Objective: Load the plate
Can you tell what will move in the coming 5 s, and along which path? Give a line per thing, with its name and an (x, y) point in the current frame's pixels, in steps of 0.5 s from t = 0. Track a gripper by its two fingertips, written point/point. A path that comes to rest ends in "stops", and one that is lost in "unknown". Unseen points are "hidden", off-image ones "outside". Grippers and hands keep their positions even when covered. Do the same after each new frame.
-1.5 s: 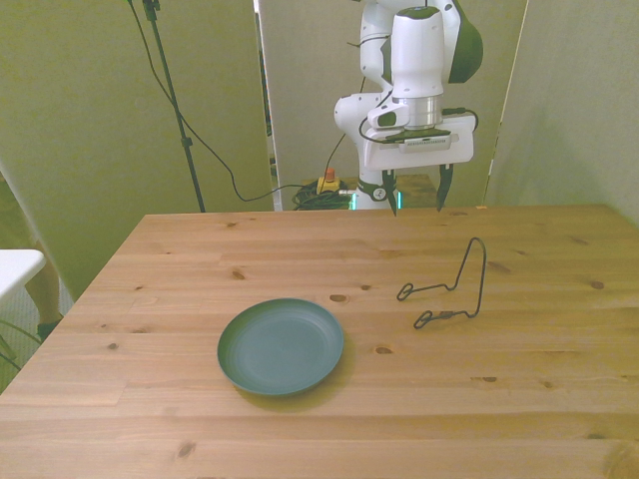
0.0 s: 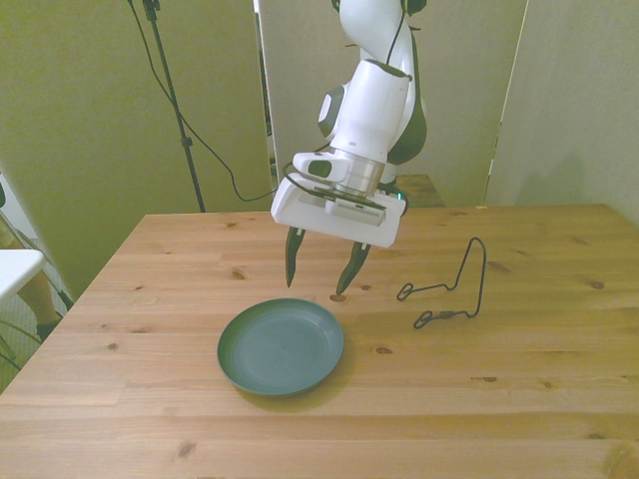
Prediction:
green plate: (281, 346) (281, 346) (281, 346) (281, 346) (277, 345) (285, 321) (337, 242) (406, 207) (431, 214) (452, 221) (455, 239)
robot gripper: (289, 287)/(337, 295) (300, 312)/(348, 320) (296, 321)/(341, 331) (307, 325)/(338, 328) (319, 327)/(334, 327) (338, 311)/(342, 309) (388, 216)/(392, 215) (446, 166)/(450, 163) (469, 170)/(473, 167) (480, 173)/(483, 170) (480, 192)/(483, 189)

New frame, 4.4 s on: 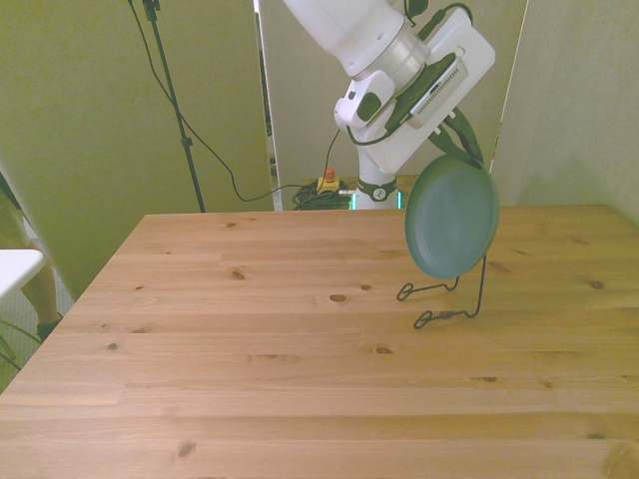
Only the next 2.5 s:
green plate: (451, 217) (455, 237) (458, 246) (462, 256) (462, 260) (459, 264)
robot gripper: (480, 168)/(483, 165) (480, 190)/(483, 187) (481, 200)/(484, 197) (485, 211)/(488, 207) (489, 214)/(492, 210) (484, 214)/(499, 195)

